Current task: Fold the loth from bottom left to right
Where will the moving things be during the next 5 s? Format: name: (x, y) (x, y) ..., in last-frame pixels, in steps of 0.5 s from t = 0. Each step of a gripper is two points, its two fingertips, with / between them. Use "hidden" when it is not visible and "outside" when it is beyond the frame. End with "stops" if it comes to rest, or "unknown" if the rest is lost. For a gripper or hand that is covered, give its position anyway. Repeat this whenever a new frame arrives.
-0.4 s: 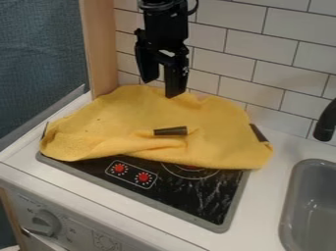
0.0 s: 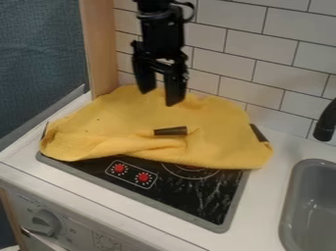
yellow cloth: (159, 128) (159, 128) (159, 128) (159, 128) (159, 128) (159, 128) (159, 128) (158, 128) (158, 127) (157, 127) (168, 127)
black robot gripper: (147, 91)/(174, 104) (86, 98)/(116, 109) (25, 105)/(59, 113) (4, 115)/(41, 123) (11, 129)/(49, 136) (20, 131)/(56, 138) (28, 134)/(62, 140) (35, 134)/(62, 140) (40, 133)/(59, 138) (45, 133)/(55, 136) (83, 125)/(91, 128)

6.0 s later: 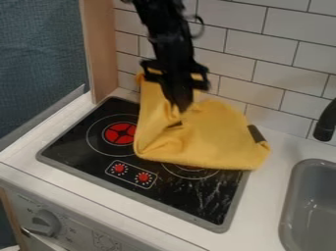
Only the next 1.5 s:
black robot gripper: (175, 107)/(183, 111) (185, 139)/(192, 143) (184, 145)/(197, 151) (176, 138)/(202, 148)

